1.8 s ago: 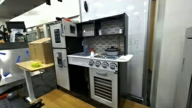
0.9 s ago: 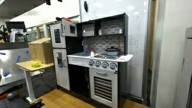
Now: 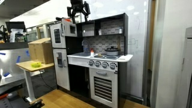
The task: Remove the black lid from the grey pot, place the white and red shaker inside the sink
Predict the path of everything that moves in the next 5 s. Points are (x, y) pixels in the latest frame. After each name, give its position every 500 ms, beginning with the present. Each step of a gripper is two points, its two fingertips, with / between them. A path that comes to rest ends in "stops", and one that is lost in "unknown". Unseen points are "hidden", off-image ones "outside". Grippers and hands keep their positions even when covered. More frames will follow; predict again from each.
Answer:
gripper: (86, 23)/(75, 24) (93, 27)/(83, 28) (94, 28)/(85, 28) (101, 31)/(92, 31) (106, 34)/(97, 34) (110, 39)/(102, 38) (111, 40)/(103, 39) (111, 41)/(103, 40) (112, 47)/(103, 46) (112, 45)/(104, 46) (115, 41)/(107, 42)

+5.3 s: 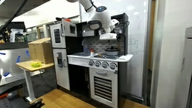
black lid: (112, 49) (112, 49) (112, 49) (110, 49) (108, 49) (106, 49) (104, 50) (105, 50) stops
grey pot: (112, 52) (112, 52) (112, 52) (110, 52) (108, 53) (106, 53) (104, 54) (105, 54) stops
gripper: (118, 41)/(110, 42) (116, 44)/(108, 43) (114, 47)/(106, 47) (113, 47)/(106, 47) (110, 47)/(103, 46) (107, 48)/(100, 47) (105, 48)/(98, 47) (107, 48)/(100, 48) (109, 48)/(101, 47) (109, 48)/(102, 46) (108, 47)/(101, 45)

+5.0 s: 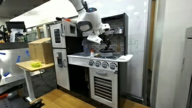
gripper: (108, 47)/(101, 45) (110, 45)/(103, 43) (102, 39)/(95, 35) (97, 37)/(90, 32) (98, 37)/(91, 33) (101, 31)/(92, 31) (105, 32)/(95, 32) (108, 34)/(99, 35) (108, 35)/(99, 36) (109, 38)/(100, 38) (110, 43)/(102, 43)

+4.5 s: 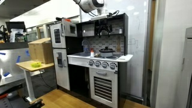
black lid: (107, 49) (107, 49) (107, 49) (106, 49) (106, 49) (108, 48) (110, 48) (112, 47) (113, 49) (114, 50) (113, 51)
gripper: (109, 37)/(100, 38) (110, 43)/(102, 43) (109, 46)/(101, 45) (109, 47)/(101, 47) (107, 48)/(104, 48) (107, 48)/(104, 48) (109, 47)/(106, 46) (114, 48)/(111, 47) (116, 52)/(113, 51) (115, 49)/(112, 49) (115, 51)/(112, 50)

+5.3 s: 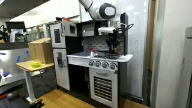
black lid: (112, 53) (112, 56) stops
gripper: (113, 52)/(110, 51) (113, 54)/(110, 53) (116, 52)/(111, 51) (115, 49)/(107, 48) (105, 47)/(97, 45) (98, 47)/(90, 46) (94, 50)/(87, 48) (93, 51)/(86, 49) (94, 53)/(87, 51) (93, 53)/(88, 52) (92, 54)/(90, 53)

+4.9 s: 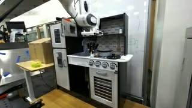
white and red shaker: (92, 54) (92, 51) (93, 48) (95, 44) (100, 39) (104, 33) (106, 27) (108, 27) (107, 26) (105, 25) (101, 32)
gripper: (92, 54)/(90, 53) (93, 53)/(90, 53) (92, 49)/(89, 49) (94, 44)/(92, 44) (100, 40)/(98, 41) (105, 33)/(102, 33) (107, 23)/(104, 24) (109, 27)/(106, 27) (109, 25)/(106, 26) (106, 23)/(103, 24) (102, 30)/(99, 30)

